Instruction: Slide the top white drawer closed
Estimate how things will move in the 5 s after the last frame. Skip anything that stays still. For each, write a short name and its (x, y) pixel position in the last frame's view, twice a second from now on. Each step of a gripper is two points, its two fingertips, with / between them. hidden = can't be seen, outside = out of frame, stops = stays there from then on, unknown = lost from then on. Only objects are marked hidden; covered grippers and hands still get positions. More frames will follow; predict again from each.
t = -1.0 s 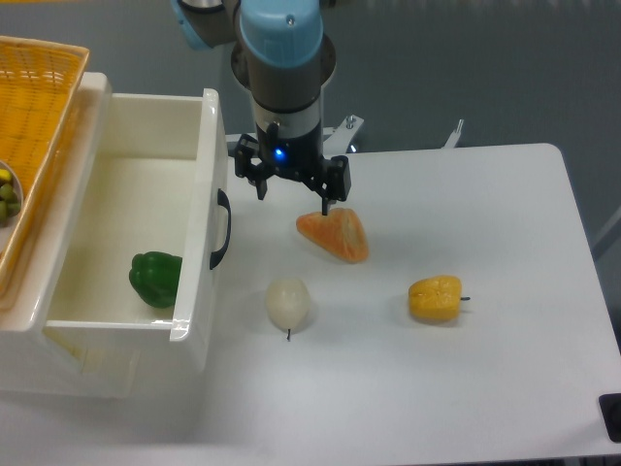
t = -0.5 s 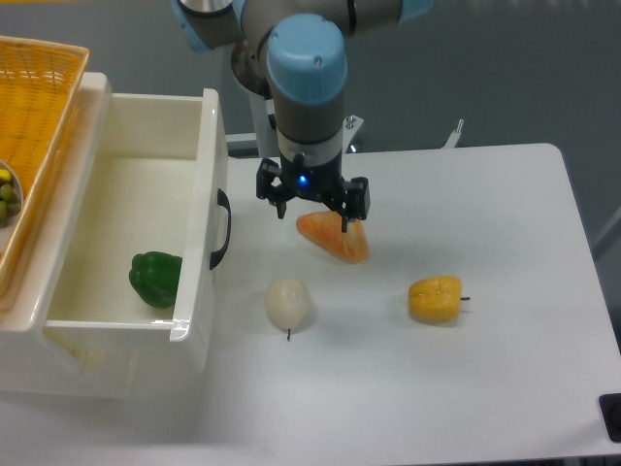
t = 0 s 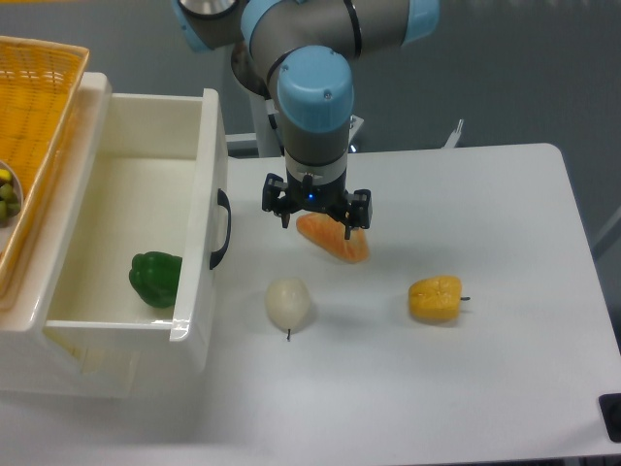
white drawer with black handle: (148, 221) (148, 221) (148, 221) (148, 221) (142, 221) (134, 221) (127, 221) (120, 221) (109, 221) (97, 221) (86, 221)
green bell pepper: (157, 279) (157, 279) (157, 279) (157, 279) (150, 279) (139, 279) (129, 280) (117, 279) (102, 278) (86, 277) (71, 277)
gripper: (344, 232)/(288, 222) (342, 233)/(286, 231) (337, 238)/(282, 239) (313, 245)/(259, 243) (299, 249)/(246, 246) (293, 250)/(240, 246) (285, 251)/(231, 246) (277, 252)/(224, 246) (262, 251)/(209, 245) (246, 250)/(193, 243) (232, 248)/(178, 242)

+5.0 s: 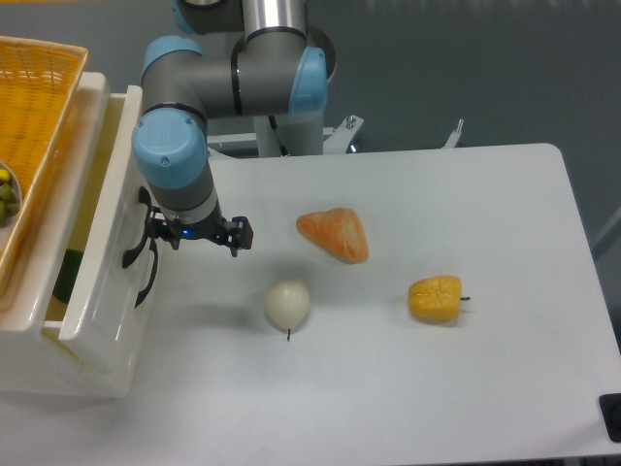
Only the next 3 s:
gripper: (232, 248)/(178, 242) (223, 249)/(169, 242) (218, 249)/(164, 241) (218, 249)/(164, 242) (278, 255)/(223, 249) (388, 236)/(333, 226) (492, 199)/(438, 184)

